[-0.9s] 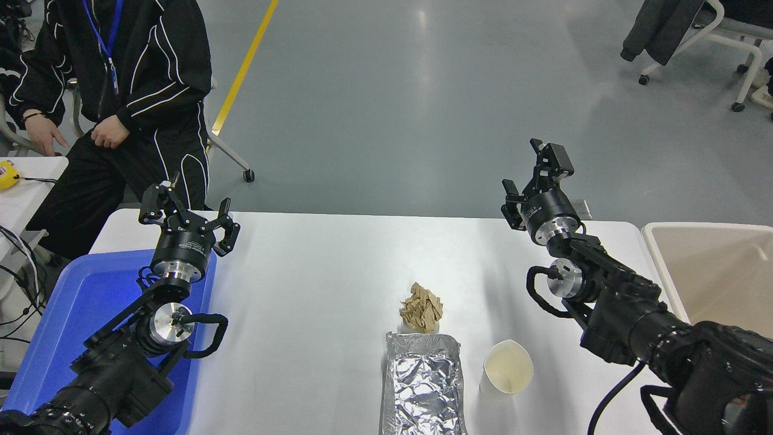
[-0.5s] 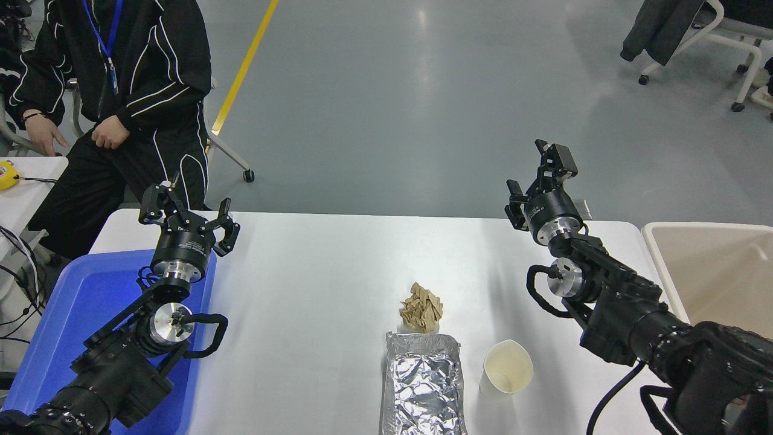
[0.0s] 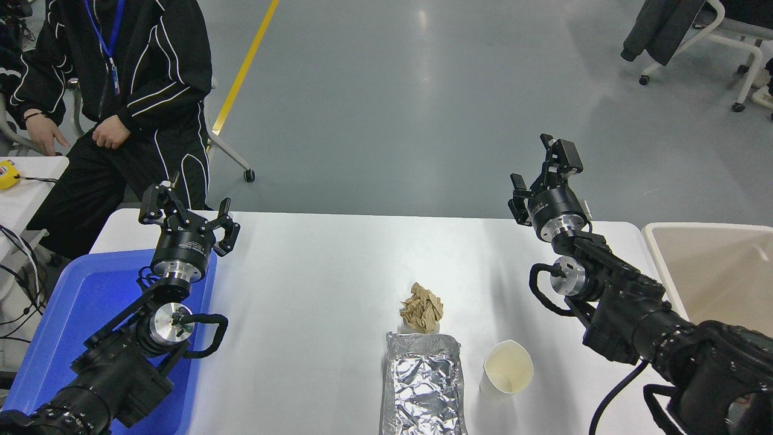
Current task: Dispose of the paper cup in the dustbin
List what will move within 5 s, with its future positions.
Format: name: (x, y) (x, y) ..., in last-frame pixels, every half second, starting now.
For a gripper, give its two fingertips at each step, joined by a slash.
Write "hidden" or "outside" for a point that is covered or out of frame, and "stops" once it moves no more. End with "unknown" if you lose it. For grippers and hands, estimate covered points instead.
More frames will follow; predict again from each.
white paper cup: (506, 371) (506, 371) (506, 371) (506, 371) (506, 371) (506, 371) (506, 371) (506, 371) (510, 368) (502, 336) (472, 241)
robot's right gripper: (545, 132)/(516, 168) (547, 123)/(520, 161) (519, 79)/(518, 120) (467, 146)/(503, 156) (468, 269)/(500, 244) (488, 324)/(515, 293) (503, 358)/(529, 326) (501, 370)/(522, 347) (517, 354)/(517, 354) (511, 344)/(511, 344) (470, 230)/(470, 230)

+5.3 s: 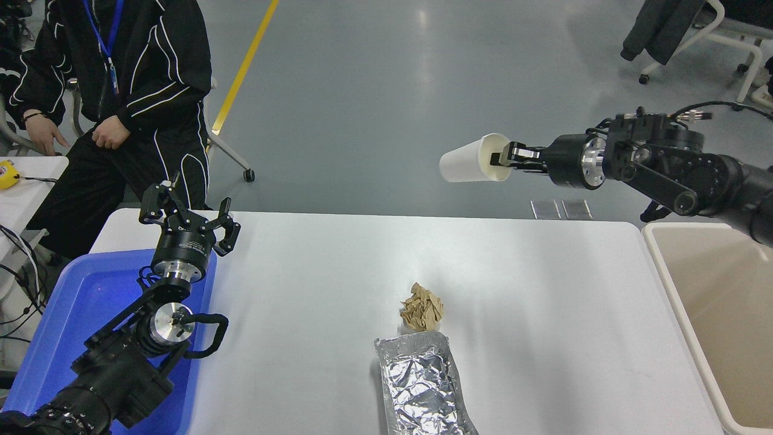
white paper cup: (476, 160) (585, 94) (691, 113) (734, 193) (769, 270) (770, 320) hidden hidden hidden hidden hidden
robot's right gripper: (494, 152)/(494, 152) (612, 94)/(612, 94) (709, 120)/(709, 120) outside outside outside outside outside (757, 131)/(749, 182) outside/(654, 41) (566, 80)/(539, 125)

